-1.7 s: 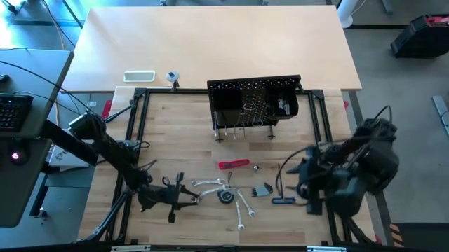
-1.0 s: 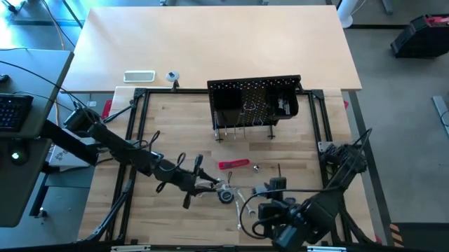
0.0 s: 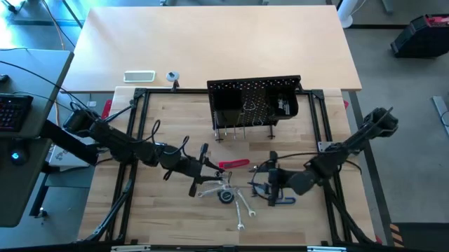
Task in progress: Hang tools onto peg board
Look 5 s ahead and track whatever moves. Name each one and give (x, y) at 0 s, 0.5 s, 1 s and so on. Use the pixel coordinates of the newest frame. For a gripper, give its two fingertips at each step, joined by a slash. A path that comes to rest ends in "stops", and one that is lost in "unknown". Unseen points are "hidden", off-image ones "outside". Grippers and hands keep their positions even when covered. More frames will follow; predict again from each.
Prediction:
silver eye bolt: (222, 174) (223, 176) (224, 177) (230, 175) (248, 163) (274, 126) (282, 104) hidden hidden hidden (278, 104)
robot's left gripper: (224, 174)/(223, 180) (226, 176)/(224, 181) (225, 177)/(224, 182) (227, 169)/(224, 180) stops
robot's right gripper: (247, 182)/(248, 172) (225, 181)/(226, 172) (221, 180)/(221, 173) (225, 179)/(226, 172) (249, 169)/(250, 163) (274, 129)/(277, 122) (280, 106)/(283, 100) (278, 109)/(280, 104) (277, 109)/(281, 102) (277, 105)/(280, 98) (284, 100)/(287, 93)

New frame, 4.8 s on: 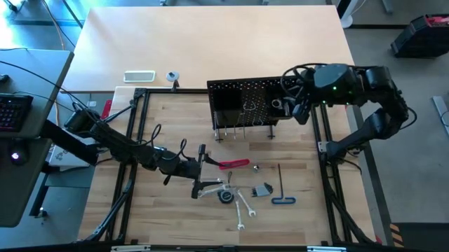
silver eye bolt: (256, 168) (256, 168) (256, 168) (256, 168) (256, 168) (256, 168) (255, 171) (254, 177) (253, 184) (253, 187) (253, 189)
robot's left gripper: (225, 168)/(223, 183) (225, 168)/(222, 183) (226, 177)/(223, 191) (236, 176)/(235, 189) (249, 169)/(250, 181) (258, 166)/(260, 177) (259, 171)/(260, 175) (256, 175)/(256, 180) (256, 183)/(256, 188) (256, 189)/(255, 194) (257, 189)/(256, 195)
robot's right gripper: (283, 99)/(287, 92) (284, 109)/(287, 101) (292, 164)/(293, 155) (287, 197)/(288, 189) (273, 200)/(274, 193) (275, 201)/(276, 195) (275, 202)/(277, 195) (274, 201)/(276, 194) (266, 198)/(267, 190) (255, 194)/(257, 186) (248, 191)/(249, 185)

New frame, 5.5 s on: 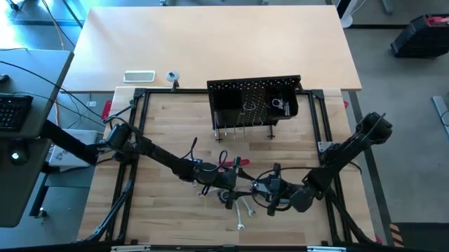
silver eye bolt: (254, 187) (267, 175) (282, 134) (290, 102) (288, 102) (287, 102) (286, 102) stops
robot's left gripper: (257, 183)/(255, 195) (243, 175)/(240, 189) (231, 182)/(228, 195) (230, 182)/(227, 195) (230, 181)/(227, 194) (229, 181)/(227, 194) (229, 181)/(227, 194) (226, 174)/(224, 187) (224, 167)/(223, 179) (228, 173)/(225, 186) (234, 182)/(230, 194)
robot's right gripper: (250, 188)/(252, 182) (263, 176)/(264, 169) (279, 134)/(282, 126) (284, 107)/(287, 101) (282, 104)/(284, 99) (283, 104)/(287, 99) (282, 103)/(286, 96) (289, 105)/(292, 96) (294, 139)/(294, 129) (290, 194)/(290, 183) (285, 211)/(285, 204)

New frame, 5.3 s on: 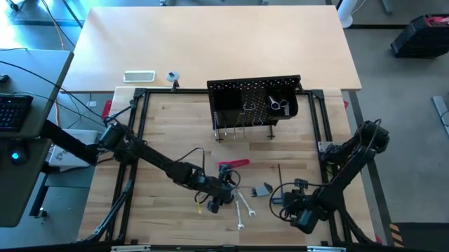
blue T-handle hex wrench: (282, 189) (281, 188) (282, 190) (281, 193) (278, 193) (275, 193) stops
robot's left gripper: (237, 186)/(233, 198) (243, 185)/(239, 196) (247, 179)/(244, 191) (249, 184)/(245, 196) (252, 192)/(246, 203) (256, 194)/(250, 205) (253, 194)/(247, 205) (250, 195)/(244, 205) (251, 195)/(244, 206) (251, 191)/(246, 201) (250, 191)/(245, 201)
robot's right gripper: (287, 206)/(287, 200) (282, 203)/(283, 199) (279, 205)/(279, 205) (278, 208)/(278, 207) (277, 210)/(278, 206) (275, 208)/(275, 207) (262, 206)/(262, 206) (271, 213)/(271, 211) (267, 210)/(268, 205) (264, 203)/(265, 198) (262, 193)/(263, 186)

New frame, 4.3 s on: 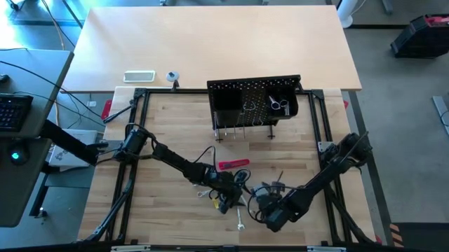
hex key set in gray holder: (260, 190) (259, 190) (257, 190) hidden hidden hidden hidden hidden hidden (250, 179) (243, 168)
robot's left gripper: (251, 194)/(245, 205) (251, 189)/(246, 200) (252, 190)/(247, 200) (252, 188)/(248, 198) (251, 187)/(247, 197) (252, 180)/(249, 191) (251, 178)/(250, 185) (252, 177)/(251, 183) (251, 180)/(250, 183) (251, 180)/(251, 183) (244, 170)/(244, 172)
robot's right gripper: (266, 208)/(267, 203) (262, 196)/(263, 190) (263, 195)/(263, 187) (259, 195)/(259, 187) (257, 188)/(257, 185) (252, 188)/(252, 185) (251, 184)/(251, 182) (250, 183)/(250, 181) (250, 183)/(250, 181) (252, 183)/(253, 179) (260, 183)/(262, 176)

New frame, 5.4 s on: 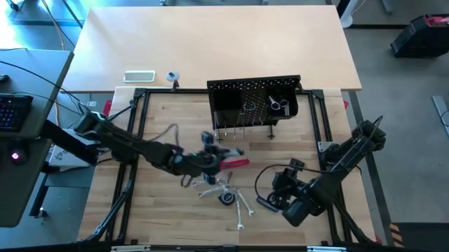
hex key set in gray holder: (233, 153) (230, 133) (226, 114) (223, 94) (222, 95) (223, 97) (226, 97) (230, 107) stops
robot's left gripper: (229, 150)/(229, 153) (213, 119)/(214, 123) (214, 98)/(215, 102) (216, 93)/(217, 97) (216, 94)/(217, 98) (220, 94)/(221, 99) (223, 96)/(224, 102) (223, 89)/(224, 99) (215, 113)/(215, 123) (203, 163)/(200, 172) (215, 188)/(211, 196)
robot's right gripper: (272, 181)/(275, 173) (270, 179)/(274, 171) (268, 179)/(272, 171) (267, 179)/(271, 172) (266, 179)/(270, 171) (266, 179)/(270, 172) (266, 180)/(269, 172) (266, 181)/(270, 173) (271, 182)/(274, 174) (276, 204)/(277, 196) (273, 213)/(273, 205)

